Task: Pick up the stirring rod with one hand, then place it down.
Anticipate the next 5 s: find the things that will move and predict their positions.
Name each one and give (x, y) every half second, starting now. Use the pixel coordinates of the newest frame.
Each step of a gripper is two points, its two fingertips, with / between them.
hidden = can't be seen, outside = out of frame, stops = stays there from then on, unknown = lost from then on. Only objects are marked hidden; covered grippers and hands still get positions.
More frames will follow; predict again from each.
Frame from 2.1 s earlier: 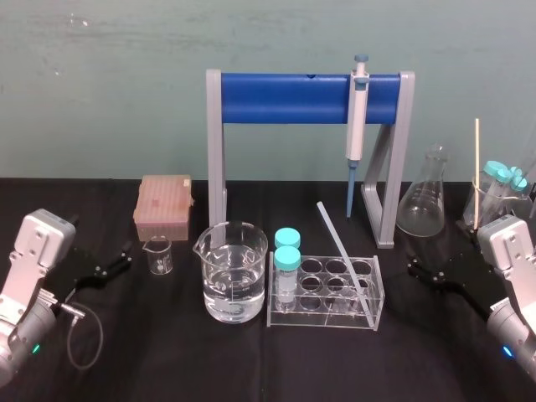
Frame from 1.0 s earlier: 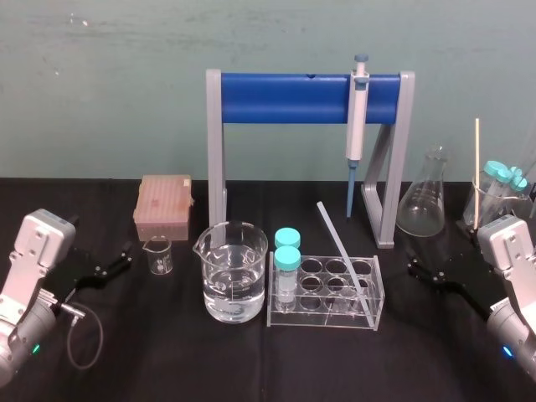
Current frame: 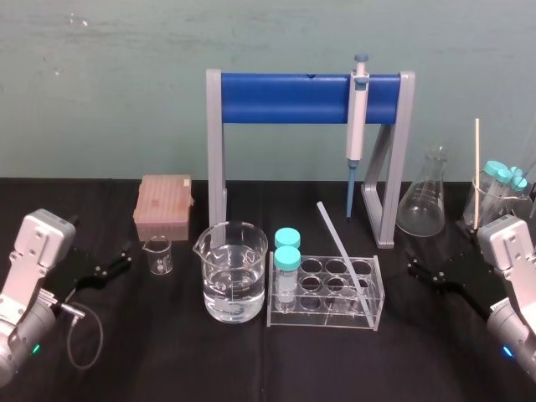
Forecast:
translucent white stirring rod: (346, 265) (346, 265) (346, 265) (346, 265) (346, 265) (346, 265) (346, 264) (347, 264) (348, 260) (357, 197) (371, 162)
robot's right gripper: (407, 251)/(453, 228) (401, 243)/(447, 219) (354, 216)/(396, 183) (314, 225)/(350, 195) (306, 243)/(340, 218) (307, 242)/(340, 216) (311, 237)/(334, 219) (321, 232)/(329, 226) (325, 230)/(328, 227) (343, 163)/(347, 161) (367, 117)/(372, 114)

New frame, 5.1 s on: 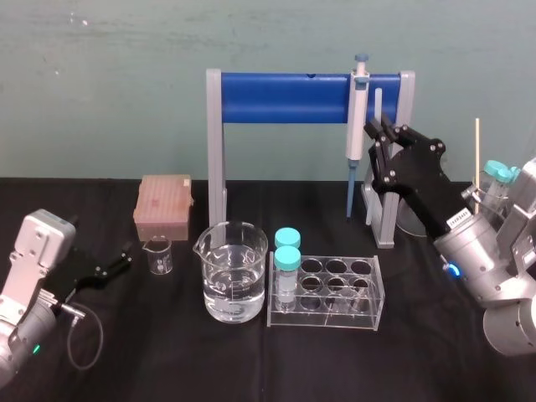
translucent white stirring rod: (374, 157) (375, 168) (375, 167) (374, 167) (374, 167) (374, 167) (374, 167) (374, 167) (370, 183) (366, 205) (359, 224)
robot's right gripper: (369, 122)/(373, 119) (370, 134)/(374, 131) (369, 132)/(373, 130) (369, 132)/(373, 130) (369, 132)/(373, 130) (369, 132)/(373, 130) (369, 132)/(373, 130) (369, 132)/(373, 130) (362, 145)/(366, 143) (357, 171)/(361, 168) (347, 189)/(351, 186)

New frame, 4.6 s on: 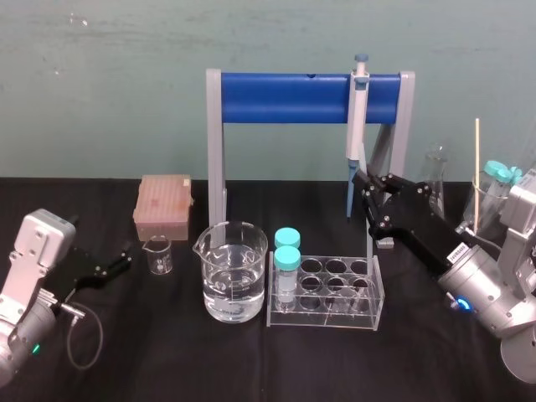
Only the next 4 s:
translucent white stirring rod: (366, 209) (357, 228) (350, 244) (346, 254) (346, 254) (346, 262) stops
robot's right gripper: (355, 175)/(359, 172) (345, 194)/(348, 191) (335, 211)/(338, 208) (329, 223)/(332, 220) (329, 222)/(332, 219) (321, 225)/(335, 212) (313, 232)/(343, 205) (369, 155)/(416, 132) (407, 225)/(453, 216)

